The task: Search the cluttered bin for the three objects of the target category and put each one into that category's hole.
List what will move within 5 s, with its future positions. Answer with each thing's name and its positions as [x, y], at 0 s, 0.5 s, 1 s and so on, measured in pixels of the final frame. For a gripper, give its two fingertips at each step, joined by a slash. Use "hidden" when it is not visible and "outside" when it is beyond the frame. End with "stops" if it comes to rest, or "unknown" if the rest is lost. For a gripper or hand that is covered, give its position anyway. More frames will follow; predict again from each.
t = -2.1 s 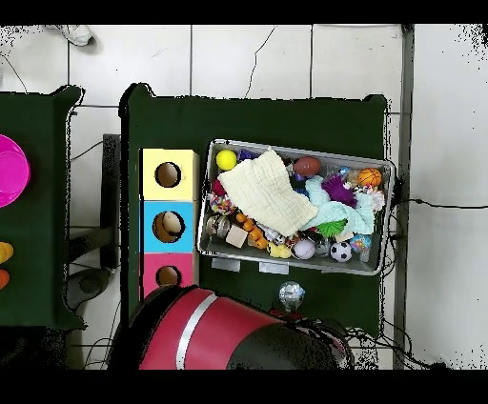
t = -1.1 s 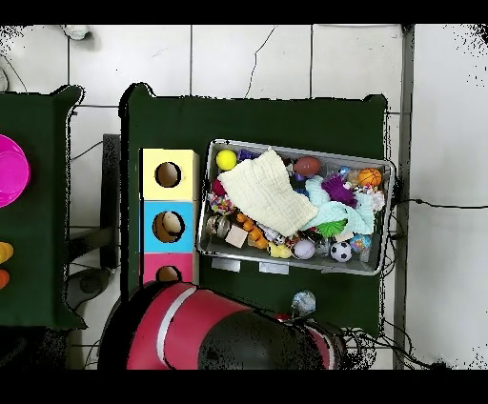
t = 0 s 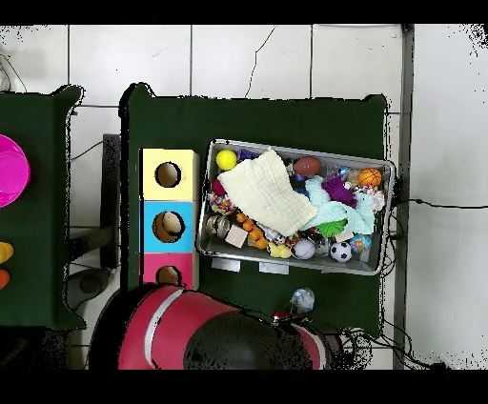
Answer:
robot gripper: [287, 307]/[310, 319] [288, 303]/[309, 315] [290, 300]/[310, 315] [284, 303]/[305, 317] [285, 308]/[307, 320] [286, 314]/[308, 326] [289, 316]/[311, 328] [291, 310]/[312, 324] [292, 305]/[312, 319] [292, 307]/[313, 321] [295, 315]/[317, 327]

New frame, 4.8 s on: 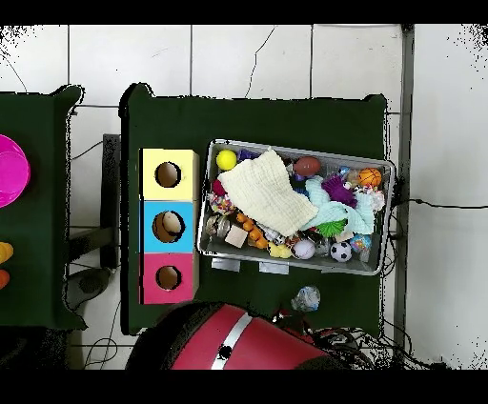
robot gripper: [293, 312]/[314, 325] [299, 320]/[321, 332] [304, 327]/[327, 337] [306, 333]/[329, 342] [301, 334]/[325, 341] [297, 335]/[322, 340] [295, 335]/[320, 339] stops

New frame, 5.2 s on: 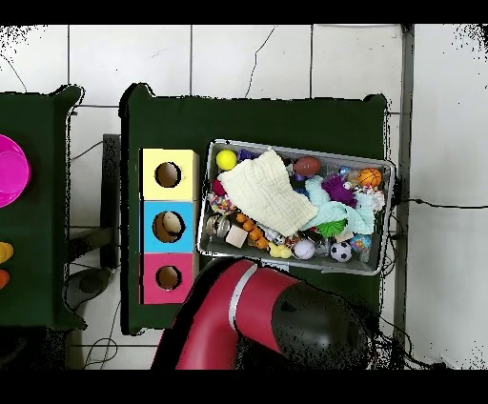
robot gripper: [295, 331]/[320, 335] [302, 331]/[327, 335] [308, 331]/[333, 336] [317, 332]/[342, 337] [323, 334]/[348, 338] [324, 334]/[349, 339] [325, 335]/[351, 339] [323, 338]/[348, 342] [321, 347]/[347, 352] [321, 353]/[346, 357] outside

